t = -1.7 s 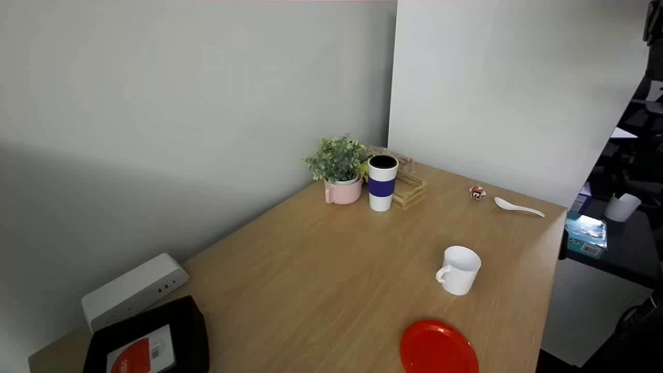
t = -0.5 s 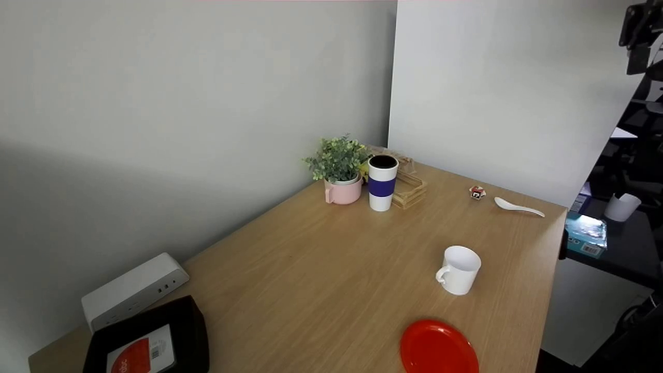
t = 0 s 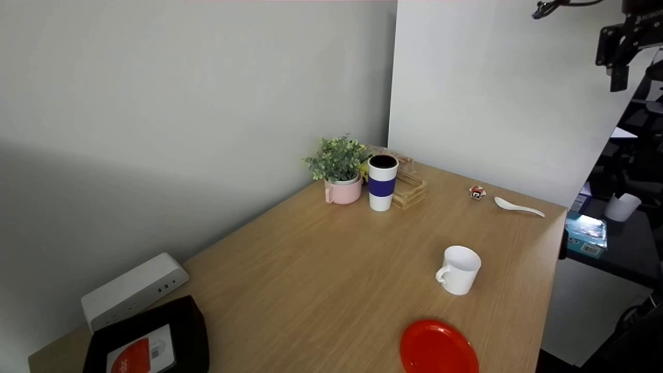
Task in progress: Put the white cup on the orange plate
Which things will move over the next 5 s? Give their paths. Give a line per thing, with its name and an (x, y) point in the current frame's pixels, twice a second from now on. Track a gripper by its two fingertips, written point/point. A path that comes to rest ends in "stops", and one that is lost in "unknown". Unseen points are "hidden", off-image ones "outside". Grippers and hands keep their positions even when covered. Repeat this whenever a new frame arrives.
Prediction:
gripper: (621, 90)/outside (615, 92)/outside (579, 126)/(642, 123) (538, 151)/(589, 150) (534, 152)/(584, 152) (498, 181)/(541, 184) (451, 213)/(476, 221) (431, 229)/(440, 242) (433, 230)/(439, 243) (437, 264)/(426, 279) (415, 281)/(393, 299)

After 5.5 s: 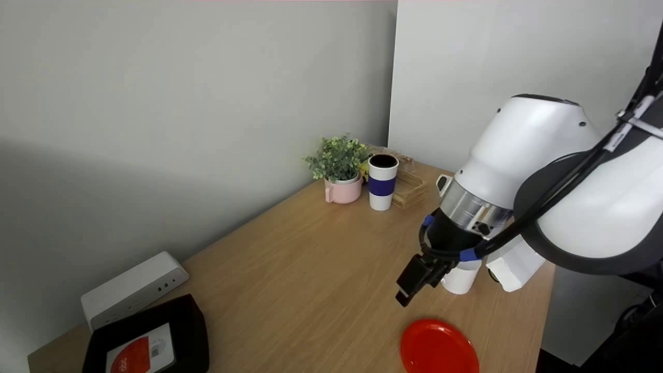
gripper: (429, 284)/(403, 302) (428, 281)/(401, 298) (441, 241)/(411, 251) (450, 240)/(418, 249) (452, 247)/(417, 252) (468, 258)/(430, 259) (477, 256)/(439, 257) (471, 249)/(433, 249) (469, 248)/(431, 248) (464, 245)/(426, 245) (463, 258)/(422, 257)

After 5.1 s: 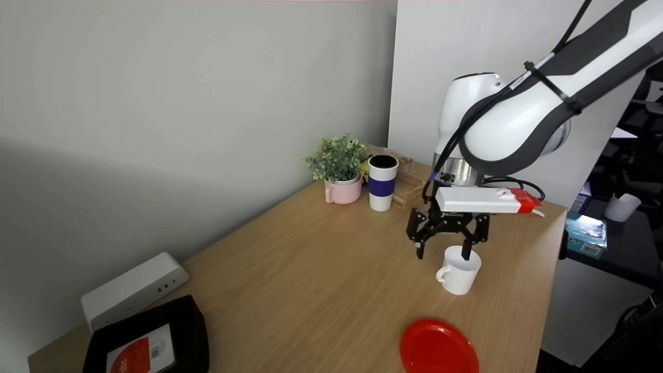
white cup with handle: (459, 270) (459, 270) (459, 270) (459, 271) (456, 270) (451, 270) (450, 273) (455, 272) (466, 267) (476, 268) (477, 272)
gripper: (463, 258)/(422, 258) (469, 260)/(426, 259) (466, 259)/(424, 258) (459, 260)/(420, 259) (449, 269)/(427, 269) (438, 273)/(437, 273) (436, 275)/(435, 275) (440, 272)/(439, 272) (448, 266)/(447, 266) (458, 269)/(457, 269) (457, 275)/(456, 275)

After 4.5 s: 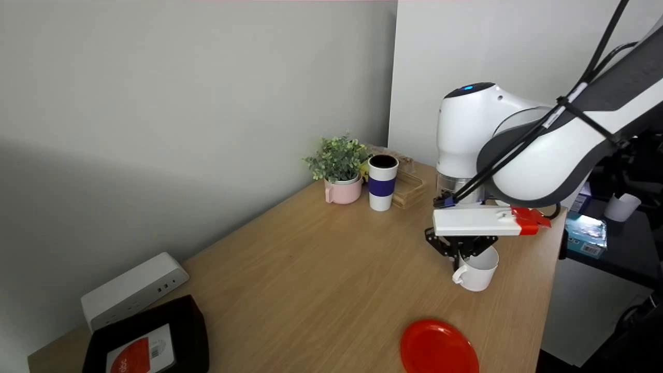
white cup with handle: (477, 268) (476, 272) (471, 277) (468, 283) (469, 288) (469, 292) (461, 301) (450, 313) (439, 324) (446, 342) (453, 359)
gripper: (458, 269)/(457, 269) (457, 276)/(456, 276) (452, 281)/(451, 281) (450, 289)/(449, 290) (455, 297)/(454, 298) (453, 299)/(453, 300) (453, 314)/(452, 315) (444, 327)/(443, 328) (428, 334)/(427, 336) (428, 369)/(427, 370) outside

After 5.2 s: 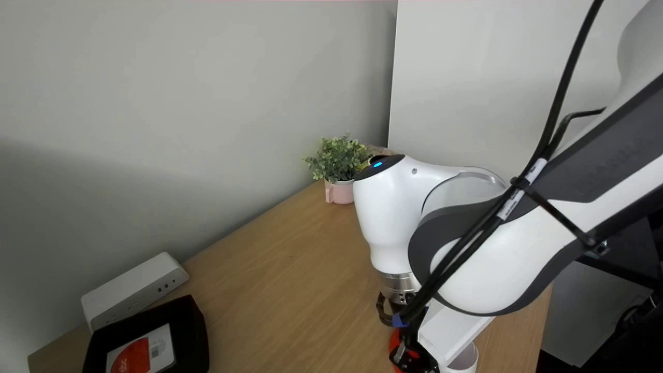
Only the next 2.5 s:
white cup with handle: (456, 366) (455, 363) (452, 367) (451, 369) hidden (444, 351)
gripper: outside (440, 371)/outside (448, 360)/outside (451, 350)/outside (484, 366)/outside (498, 369)/outside

